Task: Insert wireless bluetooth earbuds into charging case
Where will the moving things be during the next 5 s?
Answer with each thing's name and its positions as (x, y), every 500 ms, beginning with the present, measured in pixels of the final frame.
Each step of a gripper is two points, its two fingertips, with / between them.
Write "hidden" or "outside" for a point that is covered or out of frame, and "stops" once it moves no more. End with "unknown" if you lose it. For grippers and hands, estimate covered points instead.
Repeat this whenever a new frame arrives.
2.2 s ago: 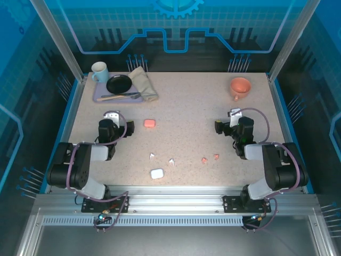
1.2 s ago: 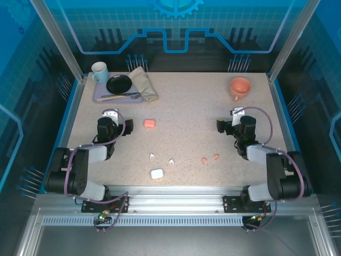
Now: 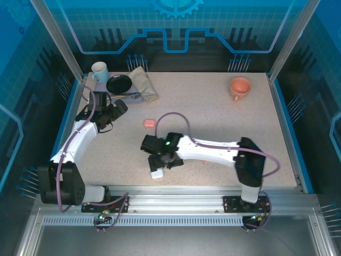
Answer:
white charging case: (157, 173) (157, 173) (157, 173) (156, 174) (156, 173) (157, 171) (170, 140) (181, 121) (177, 118) stops
robot's left gripper: (106, 117)/(122, 107) (100, 116)/(114, 104) (101, 116)/(115, 104) (101, 115)/(115, 104) (102, 115)/(116, 103) (103, 115)/(116, 103) (116, 118)/(127, 106) (148, 125)/(158, 119) (164, 124)/(174, 123) (169, 119)/(176, 118) (172, 119)/(176, 119)
robot's right gripper: (156, 162)/(174, 159) (149, 171)/(166, 168) (150, 172)/(167, 169) (150, 172)/(165, 170) (151, 171)/(163, 170) (152, 167)/(163, 166) (171, 129)/(182, 132) (180, 111)/(189, 117) (174, 112)/(181, 120) (173, 112)/(179, 120) (172, 113)/(178, 121)

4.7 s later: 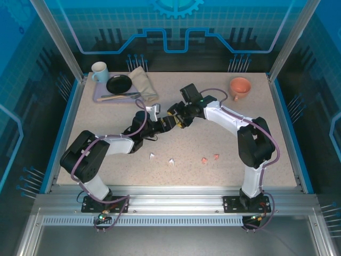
white charging case: (176, 119) (175, 119) (175, 118) (174, 118) (168, 115) (167, 116) (167, 118) (166, 112) stops
robot's left gripper: (171, 119)/(177, 118) (172, 119)/(175, 119) (173, 117)/(176, 117) (174, 117)/(176, 117) (168, 114)/(170, 114) (166, 116)/(168, 116) (165, 118)/(167, 118) (165, 111)/(167, 112) (168, 114)/(170, 114) stops
robot's right gripper: (172, 112)/(178, 121) (172, 113)/(178, 121) (172, 112)/(178, 120) (171, 110)/(179, 122) (185, 97)/(197, 107) (172, 111)/(183, 112) (174, 113)/(184, 115) (180, 111)/(186, 114) (176, 107)/(179, 108) (176, 110)/(178, 111) (174, 112)/(176, 113)

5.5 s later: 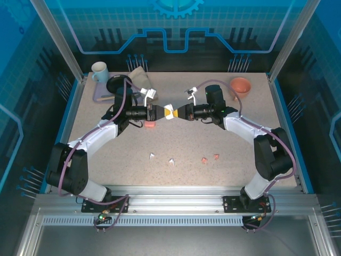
white charging case: (168, 111) (170, 108) (169, 113) (168, 118) (168, 121) (168, 121) (169, 120) (156, 122) (133, 113) (125, 107) (130, 109)
robot's left gripper: (169, 111)/(170, 111) (165, 108)/(171, 109) (162, 105)/(168, 108) (164, 117)/(168, 118) (166, 122)/(168, 122) (166, 124)/(168, 124) (168, 123)/(169, 123) (158, 122)/(160, 124) (131, 115)/(135, 116) (125, 108)/(129, 109) (131, 106)/(135, 108)
robot's right gripper: (174, 112)/(174, 112) (176, 110)/(176, 110) (181, 113)/(181, 113) (175, 118)/(175, 118) (174, 119)/(174, 119) (175, 119)/(175, 119) (176, 118)/(176, 118) (187, 99)/(198, 98) (168, 135)/(181, 136) (155, 138)/(169, 141) (166, 136)/(179, 139)

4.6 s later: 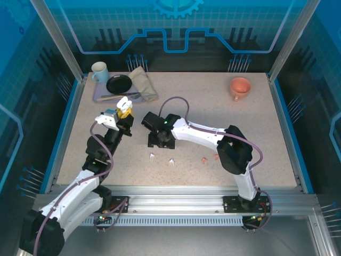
white charging case: (124, 106) (131, 110) (139, 115) (135, 111) (133, 109) (133, 109) (132, 108) (132, 108) (133, 108) (135, 109) (144, 111)
white earbud: (152, 156) (152, 156) (152, 156) (152, 156) (152, 156) (152, 156) (152, 156) (155, 155) (158, 154) (179, 145) (189, 134)
robot's left gripper: (124, 106)/(128, 107) (135, 108)/(139, 110) (139, 115)/(142, 118) (135, 111)/(139, 114) (133, 109)/(137, 111) (133, 108)/(136, 110) (133, 108)/(136, 110) (133, 108)/(136, 110) (133, 108)/(136, 110) (135, 108)/(139, 111) (144, 111)/(147, 113)
robot's right gripper: (155, 141)/(168, 143) (170, 126)/(183, 129) (182, 113)/(194, 117) (160, 141)/(170, 143) (150, 148)/(160, 152) (150, 151)/(159, 155) (150, 151)/(157, 155) (152, 152)/(157, 154) (156, 151)/(160, 153) (182, 141)/(186, 142) (189, 122)/(193, 124)

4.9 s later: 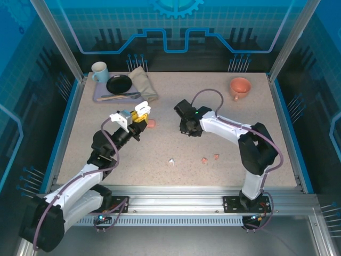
white charging case: (142, 110) (150, 113) (163, 107) (172, 103) (174, 101) (175, 100) stops
robot's left gripper: (142, 110)/(146, 113) (150, 113)/(153, 115) (164, 110)/(167, 113) (174, 104)/(177, 107) (177, 102)/(180, 104) (177, 101)/(180, 104) (176, 100)/(179, 102) stops
robot's right gripper: (188, 127)/(192, 129) (190, 108)/(194, 109) (186, 95)/(190, 96) (178, 95)/(182, 95) (179, 93)/(183, 93) (179, 93)/(182, 94) (178, 93)/(181, 94) (177, 95)/(180, 95) (179, 98)/(181, 99) (176, 97)/(181, 98) (173, 95)/(180, 97)

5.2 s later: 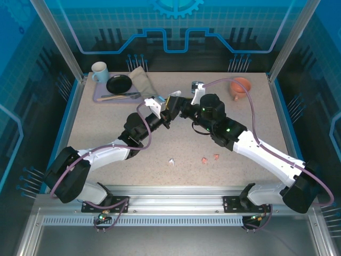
white charging case: (174, 98) (174, 98) (174, 99) (174, 101) hidden hidden hidden (172, 115) (171, 118) (170, 122) (170, 123)
robot's left gripper: (175, 99)/(179, 102) (175, 100)/(178, 103) (175, 101)/(178, 104) (176, 103)/(179, 106) (176, 104)/(179, 107) (176, 105)/(179, 108) (175, 111)/(177, 114) (173, 118)/(175, 121) (173, 121)/(175, 124) (172, 123)/(175, 126) (170, 124)/(172, 126)
robot's right gripper: (172, 94)/(182, 96) (175, 94)/(186, 97) (181, 99)/(193, 105) (171, 102)/(182, 108) (169, 100)/(180, 106) (168, 97)/(179, 102) (176, 106)/(186, 109) (174, 117)/(183, 120) (172, 120)/(178, 122) (173, 121)/(175, 121) (187, 124)/(188, 124)

